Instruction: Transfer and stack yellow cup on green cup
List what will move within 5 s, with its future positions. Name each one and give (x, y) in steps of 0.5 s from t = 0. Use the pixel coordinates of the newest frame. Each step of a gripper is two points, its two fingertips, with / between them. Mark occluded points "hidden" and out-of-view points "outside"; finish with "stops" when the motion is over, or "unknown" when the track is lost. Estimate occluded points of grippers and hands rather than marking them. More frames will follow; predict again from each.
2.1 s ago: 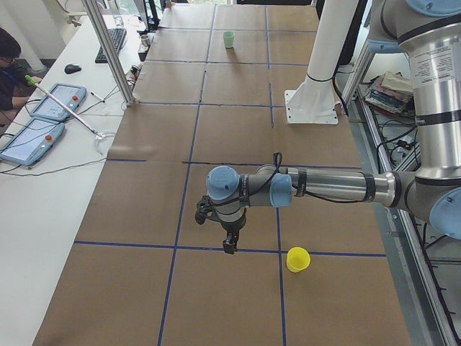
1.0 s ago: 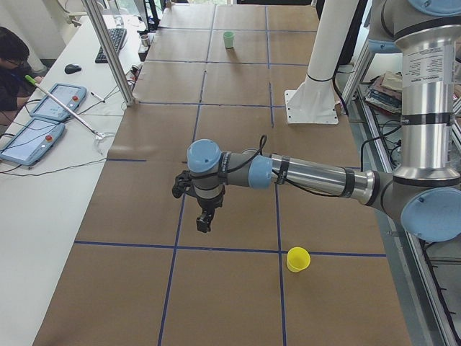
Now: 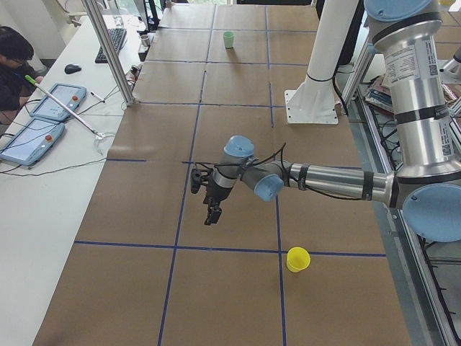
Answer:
robot's left gripper: (206, 224)/(205, 205) (221, 232)/(211, 215) (235, 246)/(217, 232) (258, 243)/(236, 235) (287, 234)/(264, 231) (304, 240)/(281, 237) (309, 251)/(285, 248) (309, 258)/(285, 256) (308, 269)/(285, 266) (306, 271)/(286, 269) (307, 269)/(289, 267)

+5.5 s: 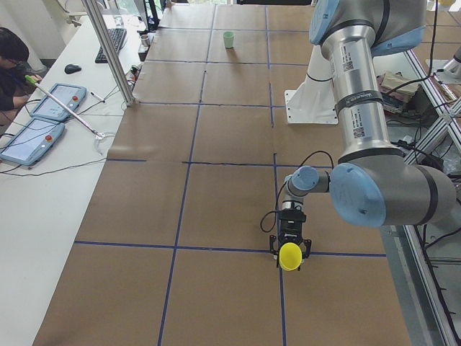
yellow cup: (290, 257) (242, 234) (193, 211) (153, 184) (142, 140) (138, 102) (160, 87) (182, 72) (198, 62) (206, 61) (208, 61)
robot's left gripper: (297, 271)/(278, 268) (256, 264)/(237, 259) (205, 240)/(188, 233) (154, 206)/(143, 195) (137, 168)/(136, 153) (129, 111)/(138, 102) (151, 81)/(162, 74) (181, 73)/(191, 67) (193, 72)/(203, 66) (201, 70)/(210, 64) (204, 71)/(213, 64)
robot's right gripper: (241, 10)/(241, 5) (241, 10)/(241, 5) (241, 10)/(241, 5) (242, 10)/(241, 5) (242, 11)/(242, 6) (242, 12)/(242, 7) (237, 12)/(237, 8) (224, 13)/(224, 10) (215, 17)/(217, 15) (209, 23)/(212, 20) (195, 33)/(202, 27)

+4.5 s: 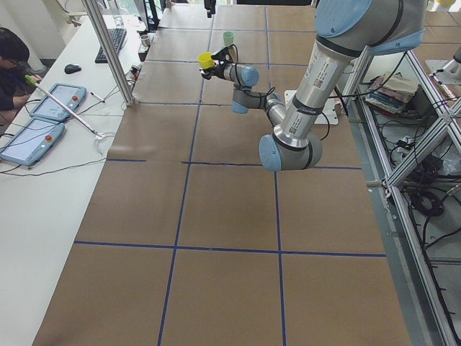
yellow cup: (206, 61) (208, 61) (210, 61) (210, 61) (210, 61) (210, 61) (210, 61) (210, 60) (207, 53) (204, 44) (201, 31)
robot's left gripper: (201, 70)/(210, 64) (204, 71)/(213, 64) (205, 70)/(214, 64) (205, 70)/(214, 63) (205, 69)/(214, 63) (205, 70)/(214, 63) (205, 69)/(214, 63) (204, 70)/(216, 62) (204, 72)/(217, 63) (204, 75)/(217, 66) (198, 79)/(211, 72)
robot's right gripper: (209, 22)/(213, 19) (196, 31)/(202, 26) (200, 54)/(205, 45) (205, 59)/(209, 51) (209, 61)/(212, 53) (211, 61)/(213, 56) (212, 60)/(212, 58) (213, 59)/(213, 59) (210, 55)/(210, 54) (202, 38)/(202, 37) (193, 23)/(193, 23)

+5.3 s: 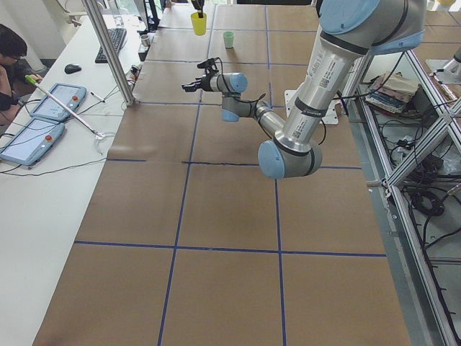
yellow cup: (199, 23) (214, 17) (229, 11) (229, 17) (228, 23) (228, 26) (228, 34) stops
robot's left gripper: (184, 87)/(196, 80) (175, 99)/(188, 92) (181, 113)/(191, 102) (191, 117)/(196, 104) (193, 117)/(198, 104) (193, 117)/(198, 104) (194, 117)/(199, 104) (195, 129)/(202, 115) (181, 160)/(193, 146) (193, 215)/(204, 195) (213, 249)/(220, 225)
robot's right gripper: (201, 22)/(201, 22) (215, 14)/(215, 14) (228, 12)/(228, 11) (229, 18)/(229, 18) (226, 24)/(226, 24) (227, 28)/(227, 27) (229, 30)/(228, 28) (230, 22)/(227, 17) (234, 10)/(233, 5) (236, 8)/(235, 1) (236, 8)/(235, 1)

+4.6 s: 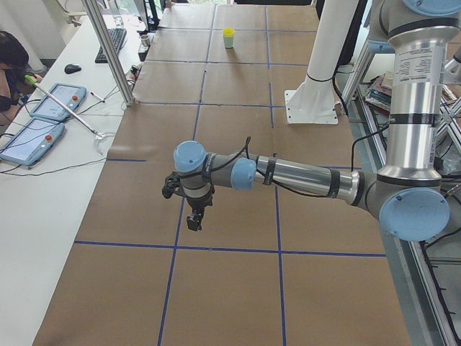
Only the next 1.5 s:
robot's left gripper: (200, 228)/(210, 207) (214, 253)/(221, 228) (218, 259)/(224, 233) (219, 261)/(225, 235)

